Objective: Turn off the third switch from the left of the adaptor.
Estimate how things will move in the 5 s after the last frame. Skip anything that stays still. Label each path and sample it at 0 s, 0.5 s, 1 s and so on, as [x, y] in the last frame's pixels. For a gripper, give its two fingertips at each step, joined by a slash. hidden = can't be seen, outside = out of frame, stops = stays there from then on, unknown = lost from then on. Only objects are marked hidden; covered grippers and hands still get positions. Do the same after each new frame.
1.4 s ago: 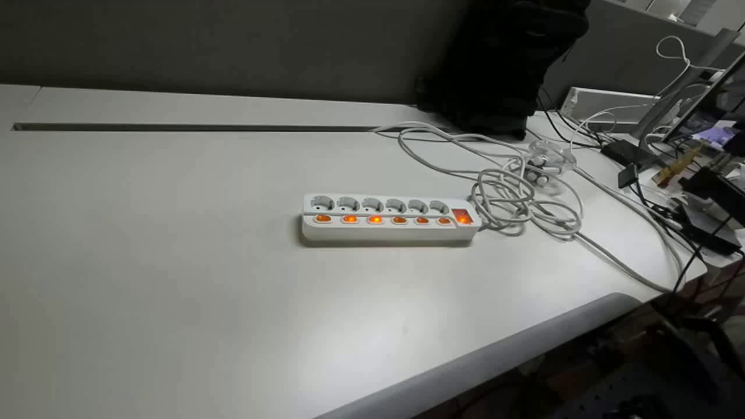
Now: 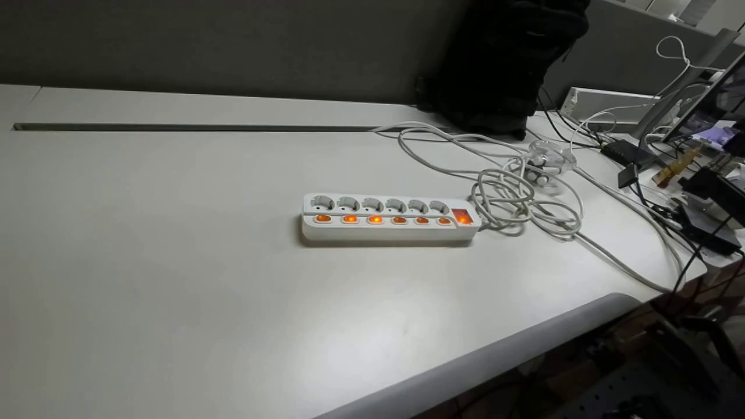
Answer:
black robot gripper: outside [389, 49]/[470, 67] [409, 126]/[451, 132] [434, 133]/[441, 135] [436, 138]/[443, 140] [438, 166]/[444, 167] [426, 190]/[431, 191] [409, 208]/[415, 209] [389, 214]/[394, 215] [380, 214]/[385, 215] [380, 217]/[384, 218]

